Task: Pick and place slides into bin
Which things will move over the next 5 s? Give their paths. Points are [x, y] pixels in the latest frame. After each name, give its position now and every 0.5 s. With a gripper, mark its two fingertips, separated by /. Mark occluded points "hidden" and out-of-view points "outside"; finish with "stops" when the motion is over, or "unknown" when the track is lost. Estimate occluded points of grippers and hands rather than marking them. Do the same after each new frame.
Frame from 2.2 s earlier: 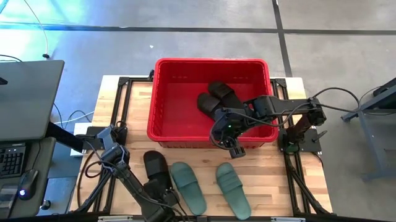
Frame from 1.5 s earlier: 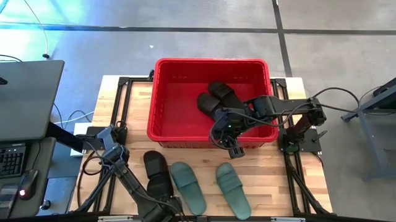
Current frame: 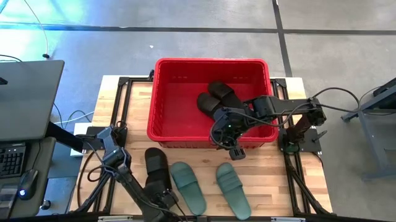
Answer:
black slide: [161, 191] [162, 190] [163, 190] [163, 190] [163, 191] [163, 191] [163, 191] [163, 191] [163, 191] [165, 186] [175, 162]
left gripper: [158, 189]/[165, 191] [160, 190]/[168, 192] [162, 190]/[170, 192] [160, 191]/[172, 194] [159, 191]/[173, 202] [163, 180]/[170, 200] [170, 165]/[167, 188] [171, 165]/[167, 188] [170, 165]/[166, 188] [170, 165]/[166, 187] [172, 161]/[166, 181]
right gripper: [215, 131]/[217, 149] [215, 131]/[217, 149] [215, 131]/[217, 149] [215, 143]/[219, 160] [202, 173]/[209, 188] [179, 194]/[186, 209] [169, 195]/[173, 210] [164, 190]/[169, 204] [162, 186]/[165, 195] [162, 179]/[164, 184] [173, 155]/[175, 160]

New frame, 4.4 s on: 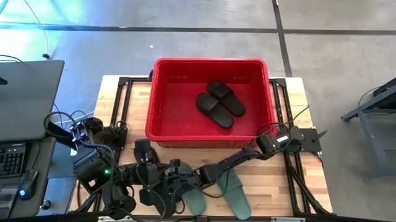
black slide: [163, 191] [173, 167] [184, 143] [186, 106] [184, 92] [184, 97] [186, 102] stops
left gripper: [170, 165]/[166, 188] [171, 162]/[166, 182] [173, 158]/[166, 176] [177, 146]/[169, 158] [182, 132]/[174, 142] [187, 122]/[180, 133] [188, 130]/[177, 143] [181, 149]/[169, 162] [172, 163]/[159, 176] [161, 166]/[151, 176] [156, 163]/[149, 171]
right gripper: [160, 184]/[162, 189] [171, 160]/[173, 165] [182, 135]/[184, 140] [184, 101]/[186, 106] [182, 88]/[184, 93] [182, 93]/[184, 98] [184, 92]/[186, 100] [183, 89]/[195, 102] [201, 101]/[213, 116] [217, 127]/[224, 135] [222, 142]/[226, 150]

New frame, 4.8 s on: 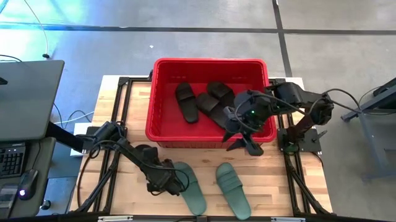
black slide: [152, 168] [152, 168] [156, 176] [180, 197] [202, 125] [205, 107] [205, 99] stops
left gripper: [157, 163]/[148, 172] [155, 163]/[149, 169] [158, 171]/[154, 175] [180, 187]/[178, 192] [203, 116]/[202, 121] [206, 101]/[206, 105] [207, 93]/[206, 97] [207, 88]/[207, 101] [212, 90]/[211, 107] [204, 108]/[200, 126] [195, 120]/[190, 139]
right gripper: [222, 142]/[226, 150] [222, 142]/[226, 150] [222, 142]/[226, 150] [235, 147]/[239, 155] [246, 149]/[251, 158] [247, 142]/[252, 152] [249, 137]/[252, 147] [249, 136]/[252, 147] [250, 146]/[255, 156] [241, 170]/[246, 184] [234, 184]/[238, 192]

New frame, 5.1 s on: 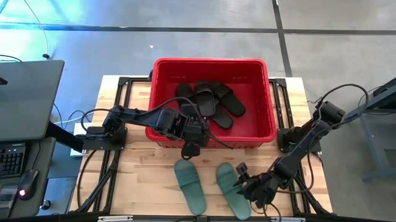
green slide: [233, 190] [232, 188] [226, 178] [224, 177] [235, 184] [219, 160] [204, 136] [188, 113] [184, 121] [184, 125] [184, 126]
left gripper: [193, 122]/[188, 141] [194, 122]/[189, 141] [194, 122]/[189, 141] [194, 123]/[189, 141] [192, 126]/[186, 146] [192, 126]/[186, 146] [193, 126]/[186, 146] [193, 126]/[187, 147] [193, 128]/[187, 148] [187, 138]/[179, 158] [177, 157]/[174, 170]
right gripper: [233, 186]/[237, 193] [229, 181]/[233, 187] [224, 171]/[226, 176] [222, 167]/[224, 172] [231, 166]/[234, 171] [215, 146]/[218, 151] [199, 126]/[202, 131] [183, 105]/[186, 110] [179, 114]/[182, 120] [183, 115]/[194, 125] [197, 107]/[212, 122]

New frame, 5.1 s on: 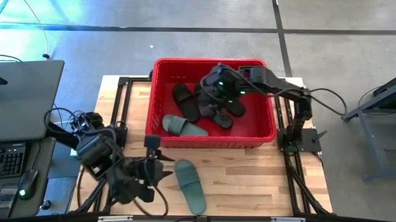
green slide: [190, 186] [190, 186] [190, 186] [190, 186] [185, 180] [183, 177] [181, 176] [194, 176] [207, 157] [221, 128] [238, 103]
left gripper: [175, 160]/[173, 172] [175, 175]/[171, 189] [186, 184]/[180, 197] [190, 181]/[182, 192] [184, 174]/[178, 181] [180, 171]/[176, 176] [178, 169]/[175, 173] [190, 169]/[187, 173] [200, 150]/[199, 156] [217, 121]/[216, 126] [237, 95]/[236, 100]
right gripper: [200, 105]/[215, 121] [220, 143]/[231, 155] [233, 158]/[240, 172] [244, 169]/[250, 184] [256, 184]/[262, 198] [261, 191]/[267, 203] [264, 195]/[270, 207] [267, 197]/[272, 208] [275, 202]/[279, 213] [278, 199]/[281, 211] [276, 192]/[277, 205]

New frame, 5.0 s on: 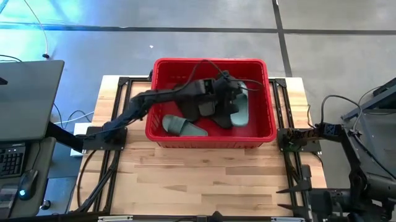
green slide: [238, 103] [239, 109] [237, 113] stops
left gripper: [237, 95]/[236, 100] [237, 100]/[236, 105] [239, 96]/[238, 111] [237, 94]/[209, 116] [187, 137]/[182, 155] [166, 174]/[157, 187] [130, 136]/[127, 155] [106, 110]/[107, 132] [130, 132]/[125, 149] [144, 146]/[140, 157] [148, 147]/[145, 157]
right gripper: [276, 192]/[277, 205] [272, 189]/[273, 201] [278, 188]/[282, 201] [291, 188]/[299, 206] [263, 212]/[277, 221] [266, 179]/[275, 191] [283, 143]/[290, 156] [295, 117]/[300, 132] [282, 132]/[290, 147] [272, 138]/[277, 148] [267, 140]/[272, 147]

